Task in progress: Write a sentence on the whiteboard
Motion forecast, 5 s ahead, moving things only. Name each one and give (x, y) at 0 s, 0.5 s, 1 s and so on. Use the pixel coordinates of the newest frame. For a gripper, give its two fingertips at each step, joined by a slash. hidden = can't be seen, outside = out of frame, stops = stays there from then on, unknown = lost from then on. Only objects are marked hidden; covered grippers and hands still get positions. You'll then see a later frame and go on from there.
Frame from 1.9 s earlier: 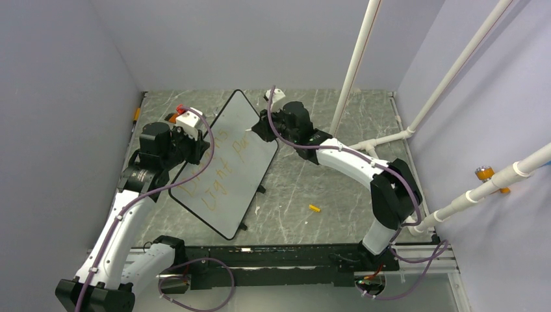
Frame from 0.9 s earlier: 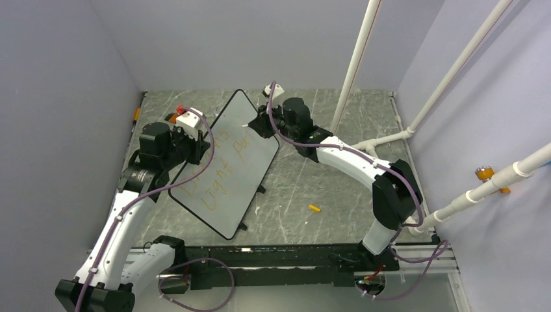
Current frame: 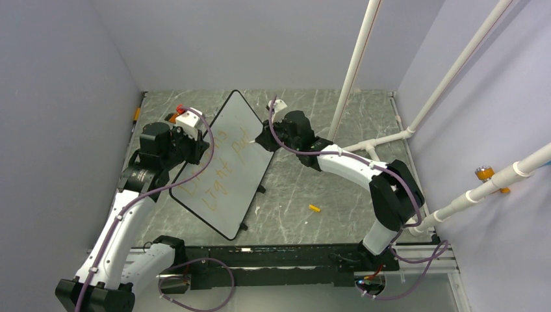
white marker pen: (260, 140) (259, 134) (258, 128) (253, 116) (256, 122) (261, 133) (260, 132) (259, 127) (258, 121) (261, 126) (264, 128)
robot's right gripper: (255, 140)/(257, 139) (255, 135)/(257, 133) (256, 131)/(258, 130) (249, 115)/(251, 114) (251, 122)/(253, 121) (256, 134)/(258, 133) (255, 133)/(258, 132) (251, 123)/(253, 122) (252, 121)/(255, 120) (257, 130)/(259, 129) (260, 128)/(262, 127)

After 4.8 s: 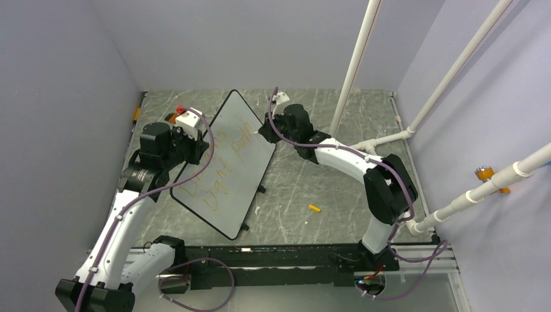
white marker pen: (263, 130) (265, 123) (267, 116) (265, 111) (265, 111) (264, 112) (262, 112) (262, 113) (262, 115) (263, 117) (265, 119)
robot's right gripper: (259, 131)/(261, 130) (264, 121)/(266, 120) (264, 117)/(266, 116) (262, 111)/(264, 110) (260, 112)/(262, 112) (260, 113)/(262, 112) (259, 112)/(260, 112) (257, 113)/(259, 113) (258, 118)/(259, 117) stops

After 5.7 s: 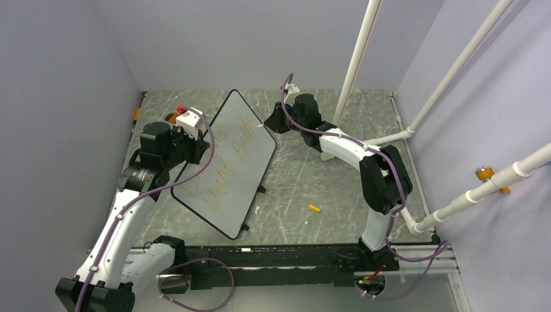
black-framed whiteboard: (226, 165) (226, 165) (226, 165) (226, 165) (227, 165) (227, 166) (226, 170) (225, 177) (232, 182) (251, 202) (251, 203)
white marker pen: (269, 122) (269, 127) (269, 128) (268, 128) (268, 121) (276, 117) (283, 121) (287, 128) (290, 134) (292, 135) (294, 137)
robot's left gripper: (206, 142)/(208, 144) (205, 142)/(208, 144) (205, 143)/(208, 144) (205, 143)/(208, 144) (206, 143)/(209, 144) (206, 143)/(209, 144) (205, 147)/(208, 148) (204, 157)/(206, 158) (210, 159)/(211, 159) (217, 184)/(218, 184) (218, 185)/(219, 185)
robot's right gripper: (264, 124)/(266, 123) (265, 127)/(266, 127) (264, 128)/(266, 127) (264, 128)/(266, 128) (265, 123)/(266, 122) (274, 110)/(276, 109) (280, 120)/(282, 119) (283, 129)/(285, 129) (287, 132)/(289, 131) (289, 133)/(291, 132) (290, 136)/(292, 135)

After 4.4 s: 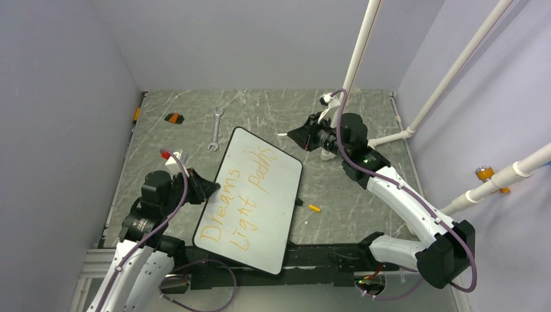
white marker pen: (292, 134) (294, 137) (294, 139) (295, 140) (296, 140) (296, 140) (300, 141) (310, 144) (324, 146) (341, 142) (354, 144)
robot's left gripper: (217, 184)/(218, 184) (218, 185)/(219, 185) (217, 185)/(222, 186) (216, 185)/(224, 187) (201, 172)/(221, 179) (185, 164)/(209, 171) (186, 157)/(211, 167) (206, 156)/(227, 170) (249, 160)/(266, 180) (294, 177)/(300, 201) (313, 199)/(313, 217)
robot's right gripper: (289, 133)/(291, 132) (290, 135)/(292, 135) (290, 137)/(292, 136) (291, 138)/(293, 138) (292, 138)/(294, 137) (292, 138)/(295, 137) (296, 140)/(298, 139) (307, 142)/(309, 141) (320, 144)/(323, 144) (341, 138)/(344, 138) (353, 141)/(356, 141)

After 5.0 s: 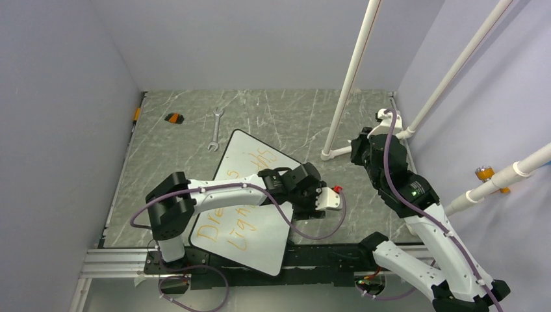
white marker pen: (355, 144) (357, 144) (357, 144) (357, 144) (356, 143) (355, 143) (345, 131) (328, 131) (315, 138) (310, 139) (300, 148)
robot's left gripper: (314, 200)/(313, 217) (317, 208)/(314, 221) (321, 204)/(318, 216) (314, 203)/(312, 215) (315, 208)/(315, 210) (320, 205)/(320, 205) (310, 187)/(310, 187) (273, 174)/(273, 174) (256, 160)/(256, 160) (260, 165)/(260, 165) (261, 165)/(261, 165)
robot's right gripper: (354, 141)/(357, 141) (358, 141)/(361, 141) (357, 142)/(360, 142) (355, 143)/(358, 143) (355, 143)/(358, 144) (355, 140)/(358, 140) (346, 125)/(349, 125) (324, 127)/(327, 126) (311, 135)/(313, 134) (307, 138)/(309, 137) (298, 147)/(299, 146)

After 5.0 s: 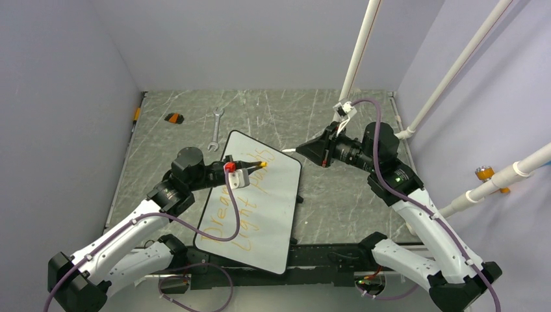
white marker pen: (300, 149) (292, 156) (287, 159) (284, 161) (283, 160) (281, 162) (278, 165) (275, 169) (268, 180) (267, 180) (283, 173)
orange marker cap: (263, 164) (263, 164) (264, 164) (264, 165) (264, 165) (264, 168) (264, 171) (264, 176) (264, 189) (264, 188) (279, 180)
robot's left gripper: (261, 165)/(261, 165) (262, 164)/(262, 164) (263, 165)/(263, 165) (263, 166)/(263, 166) (263, 166)/(263, 166) (263, 167)/(263, 167) (262, 168)/(262, 168) (262, 177)/(262, 177) (263, 191)/(263, 191) (261, 179)/(261, 179) (258, 161)/(260, 170)
robot's right gripper: (297, 148)/(299, 146) (290, 155)/(291, 153) (285, 157)/(286, 155) (282, 159)/(283, 158) (281, 158)/(283, 157) (275, 161)/(276, 160) (270, 163)/(271, 161) (268, 171)/(269, 169) (261, 183)/(262, 181) (258, 176)/(259, 174) (268, 165)/(270, 163)

